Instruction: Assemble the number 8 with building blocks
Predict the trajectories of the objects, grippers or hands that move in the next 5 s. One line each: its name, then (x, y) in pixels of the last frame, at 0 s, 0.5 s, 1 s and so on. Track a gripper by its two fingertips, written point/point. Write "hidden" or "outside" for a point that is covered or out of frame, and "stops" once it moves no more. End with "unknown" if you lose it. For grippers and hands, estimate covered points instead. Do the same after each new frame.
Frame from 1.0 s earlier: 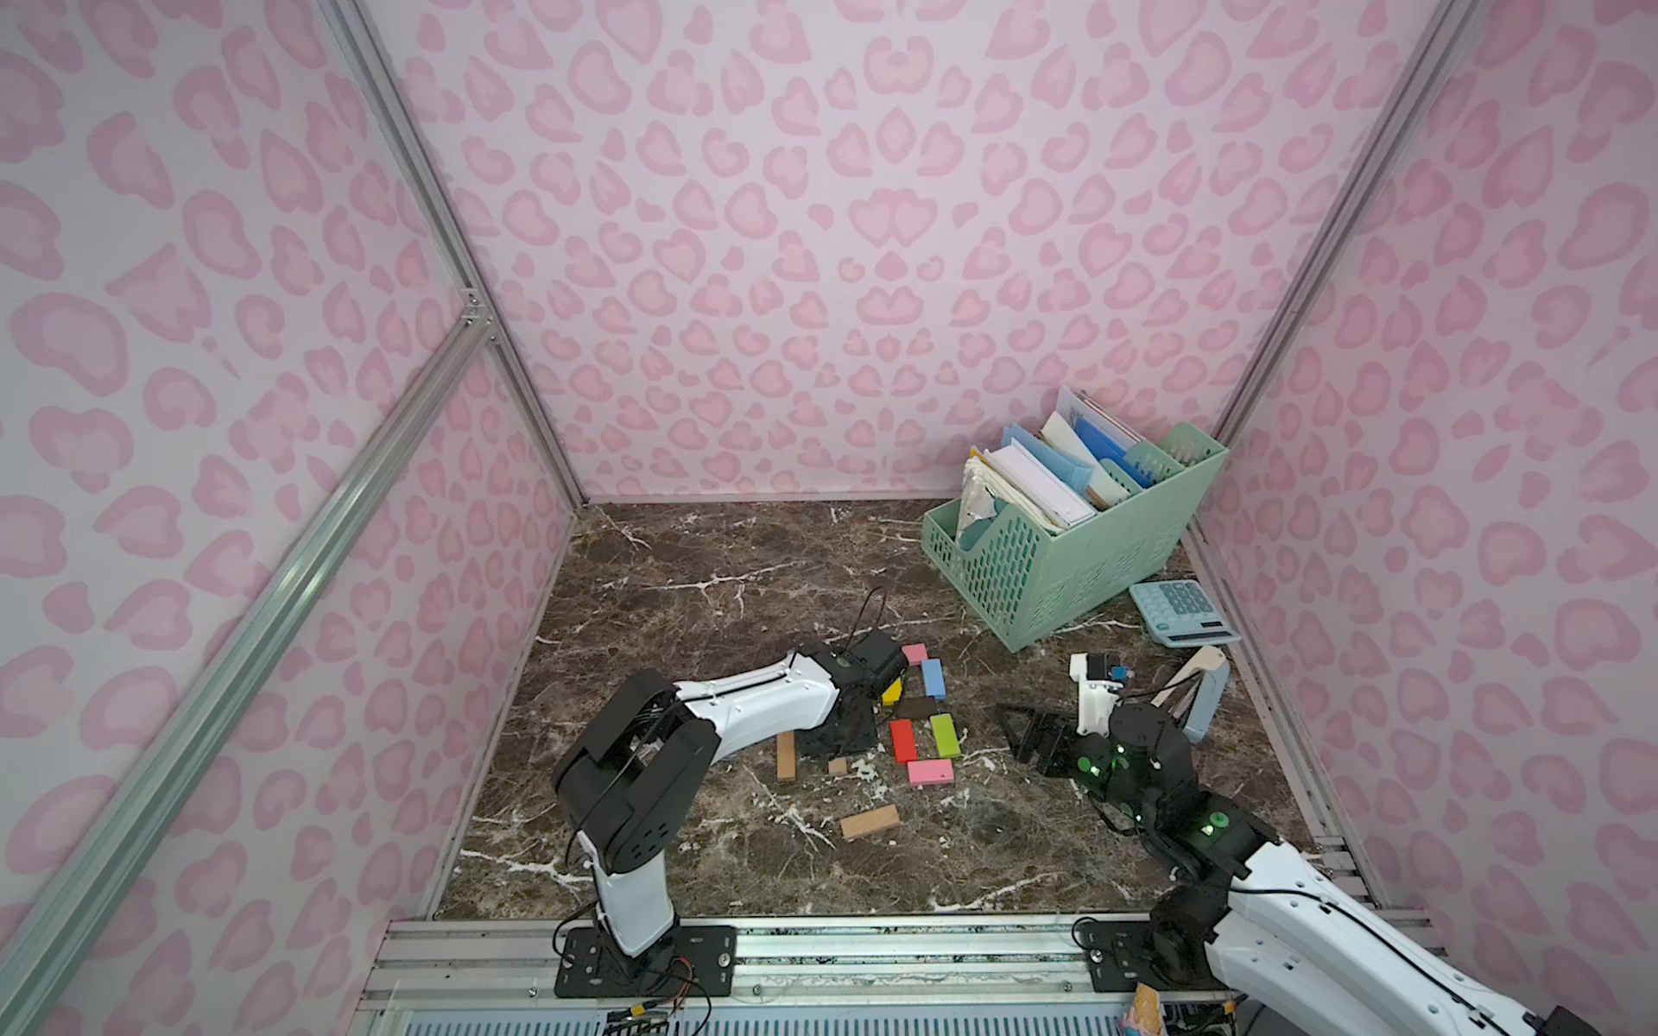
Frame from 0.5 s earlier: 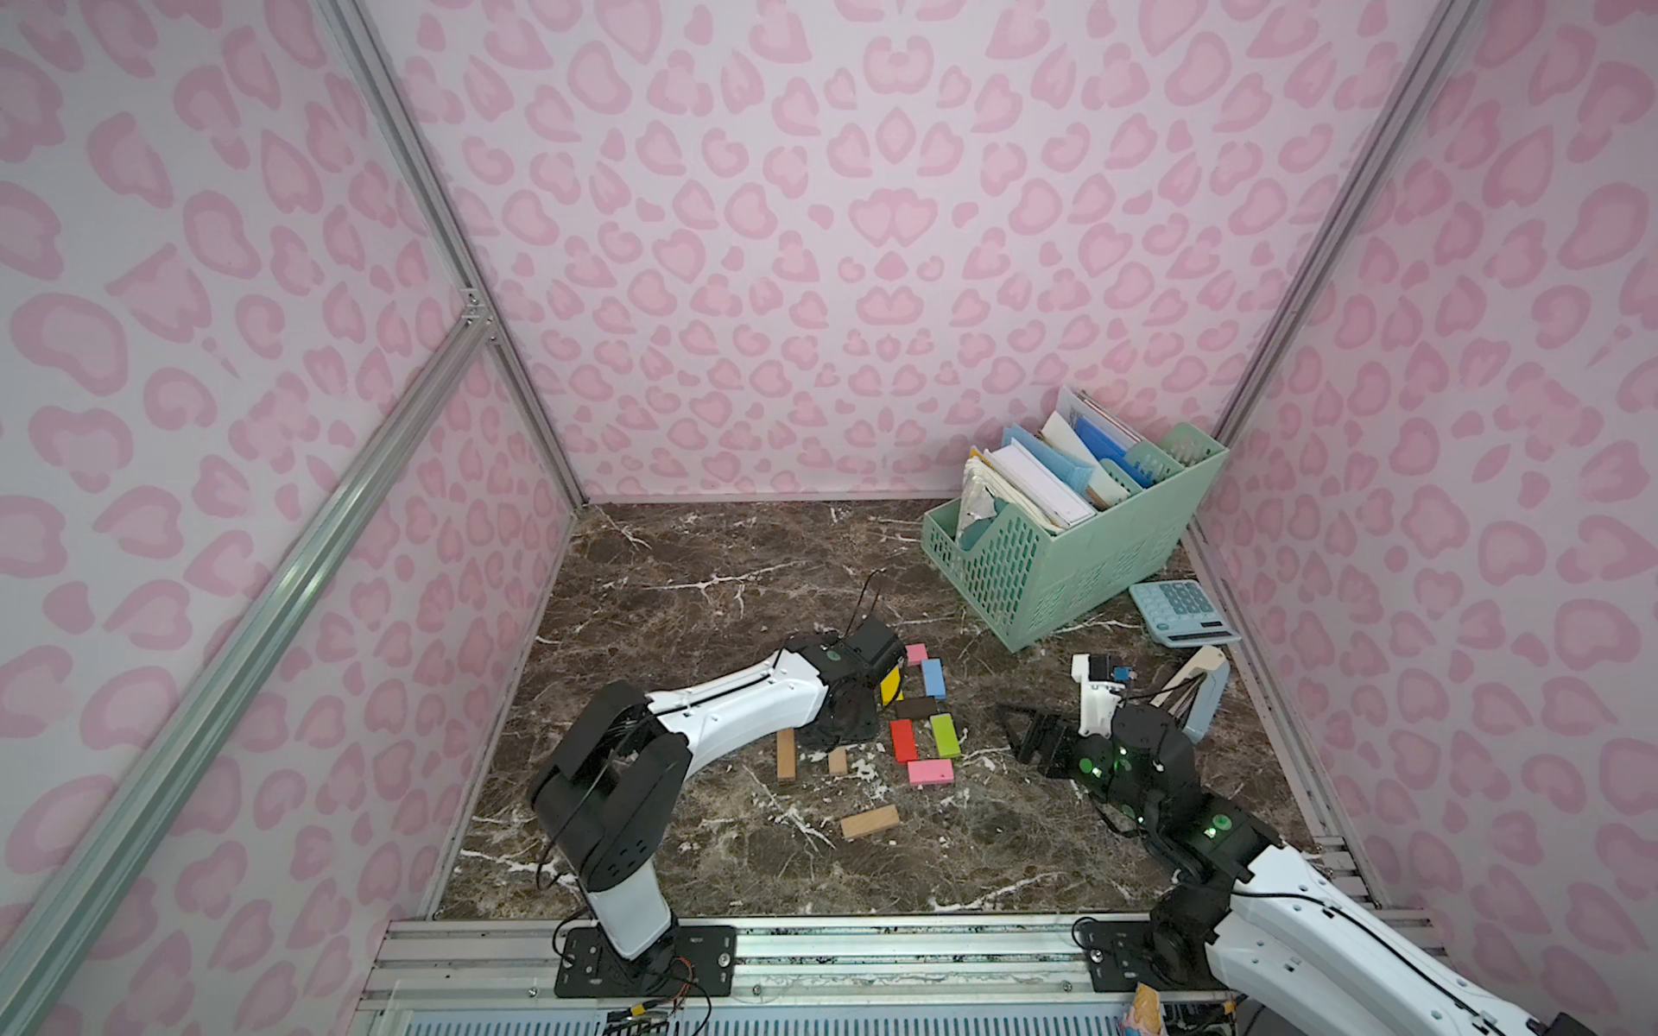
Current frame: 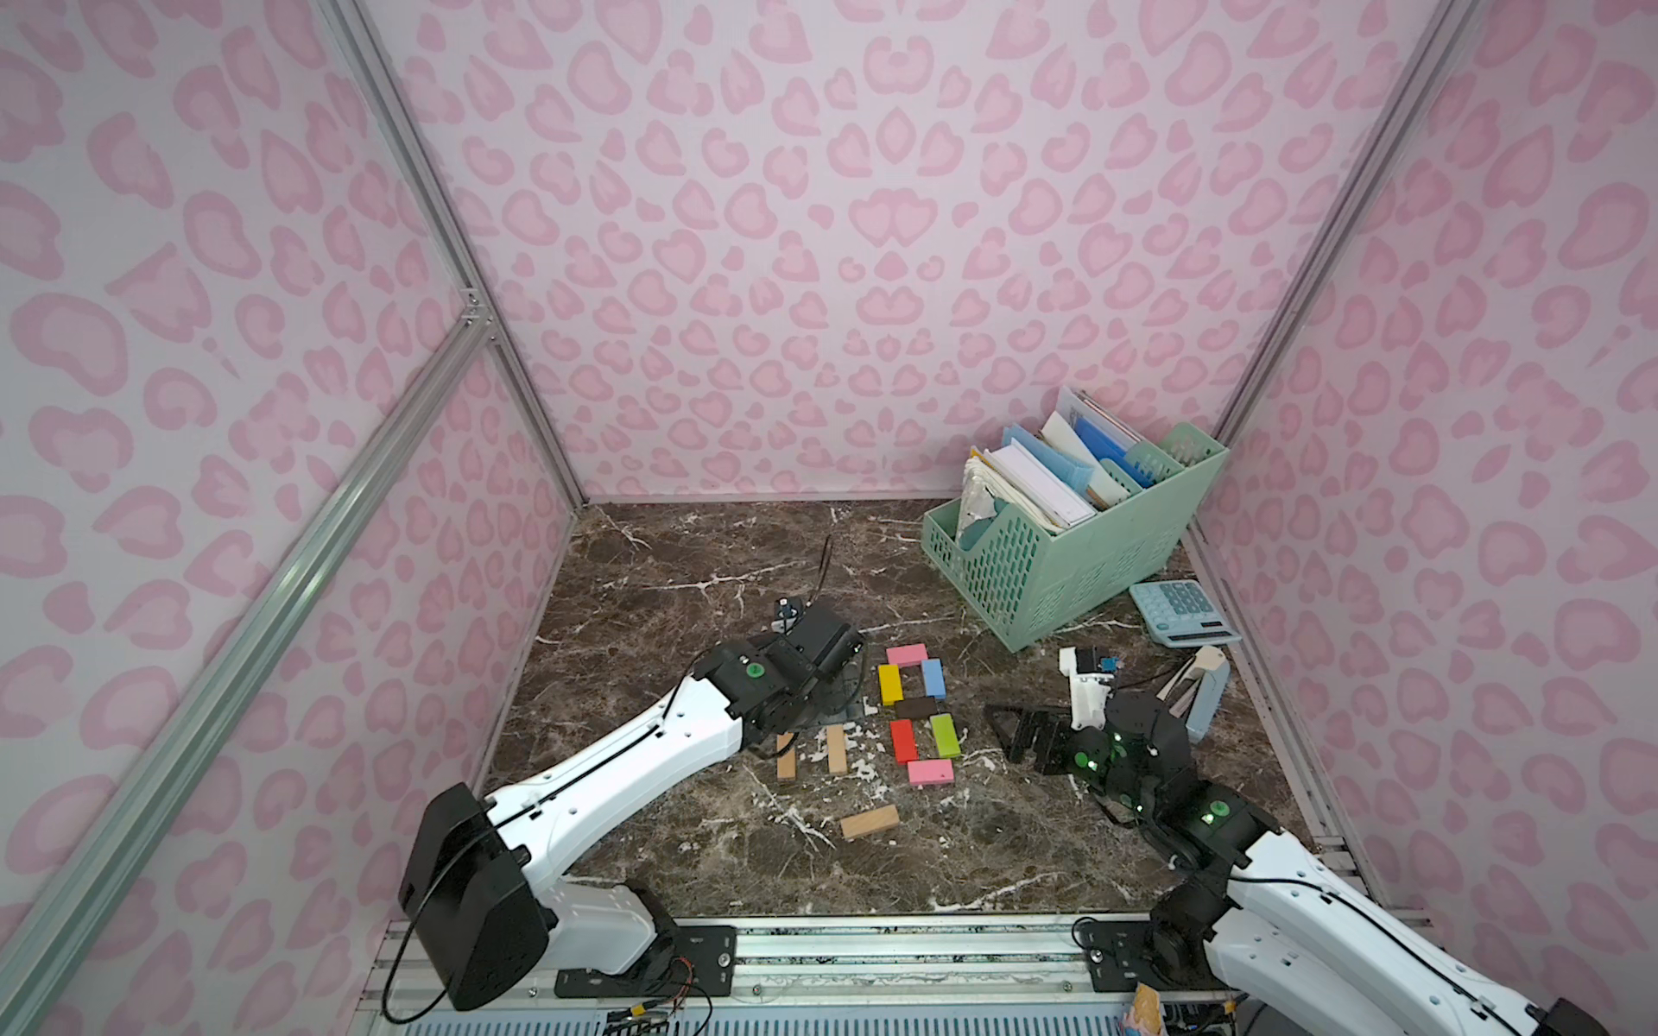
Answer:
robot's left gripper: (780, 702)/(848, 692) (741, 707)/(814, 698) (686, 710)/(761, 692) (651, 699)/(728, 678) (651, 705)/(728, 687) (646, 710)/(724, 692) (624, 703)/(704, 681) (594, 696)/(677, 671) (589, 701)/(673, 676) stops
robot's right gripper: (985, 710)/(1033, 712) (918, 769)/(965, 746) (872, 836)/(926, 798) (825, 851)/(887, 815) (841, 840)/(906, 810) (843, 837)/(895, 814) (820, 837)/(871, 818) (784, 816)/(837, 803) (789, 805)/(842, 795) stops

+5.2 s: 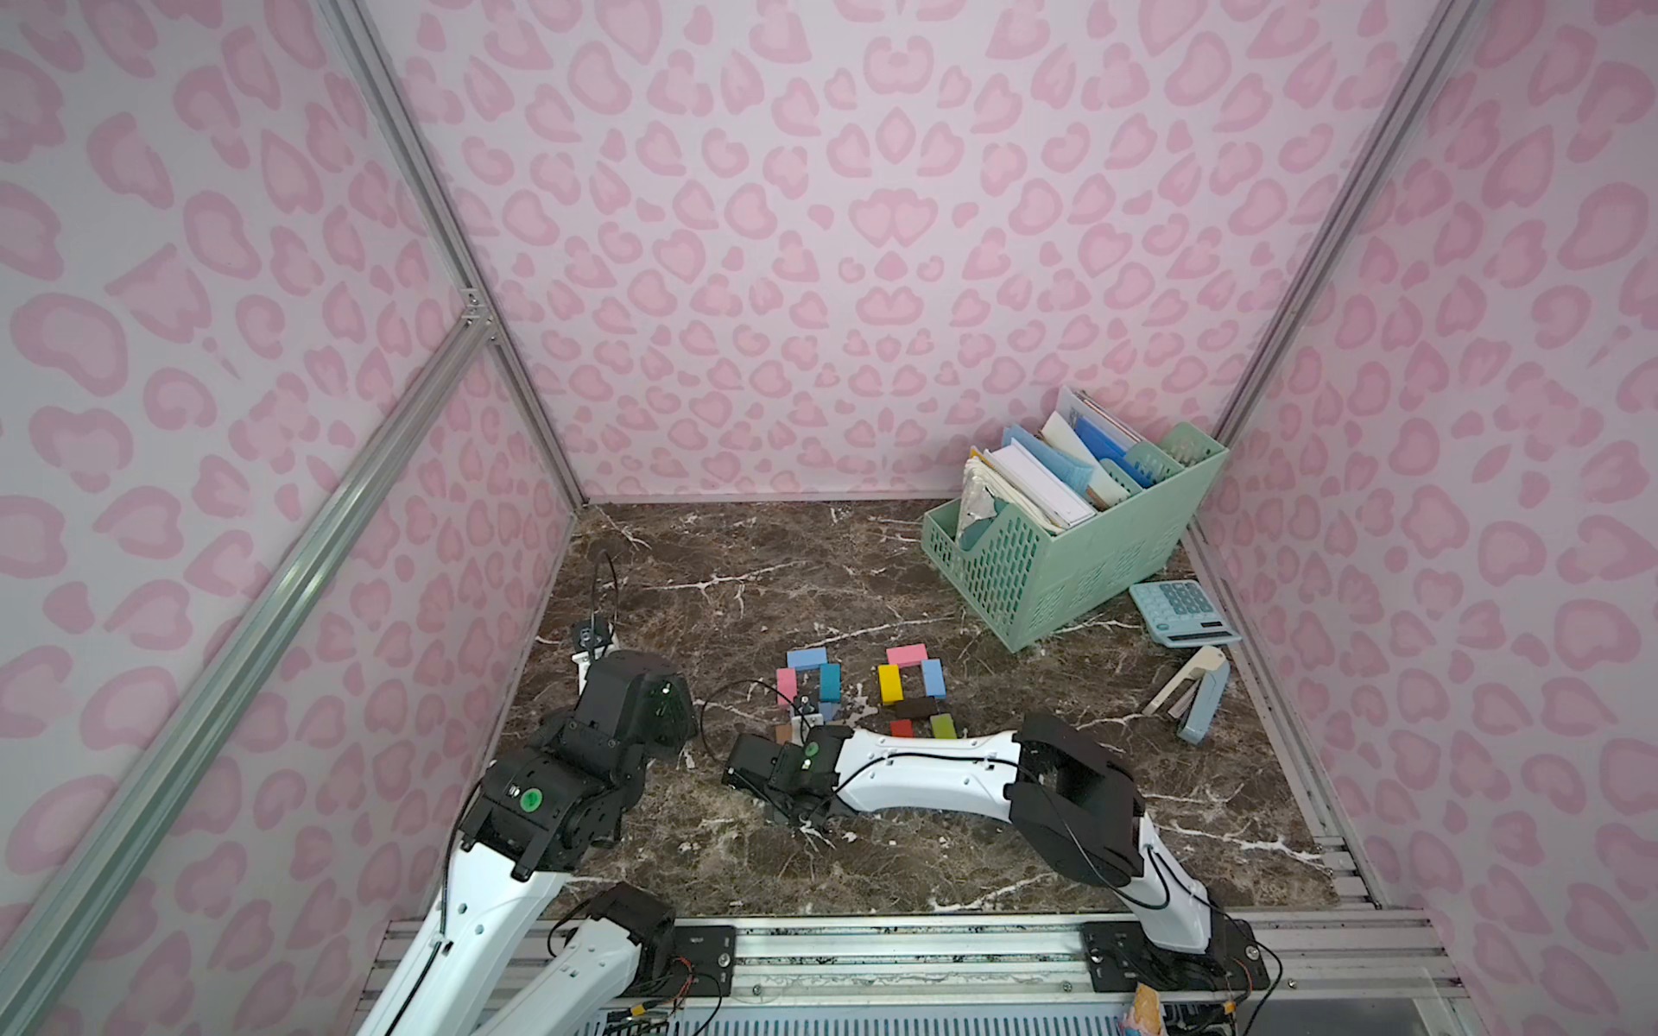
robot's left gripper: (589, 711)/(672, 687) (589, 713)/(672, 689) (589, 714)/(672, 690) (591, 716)/(673, 693) (597, 709)/(678, 687) (589, 676)/(662, 658) (606, 675)/(669, 660) (626, 657)/(687, 646) (648, 643)/(707, 639) stops
robot's right gripper: (788, 792)/(841, 786) (790, 797)/(855, 787) (779, 796)/(847, 784) (776, 796)/(843, 783) (806, 737)/(878, 726) (1084, 664)/(1147, 676) (1122, 677)/(1191, 693) (1117, 661)/(1185, 671) (1104, 647)/(1171, 649) (1093, 628)/(1160, 625) (1093, 629)/(1159, 627)

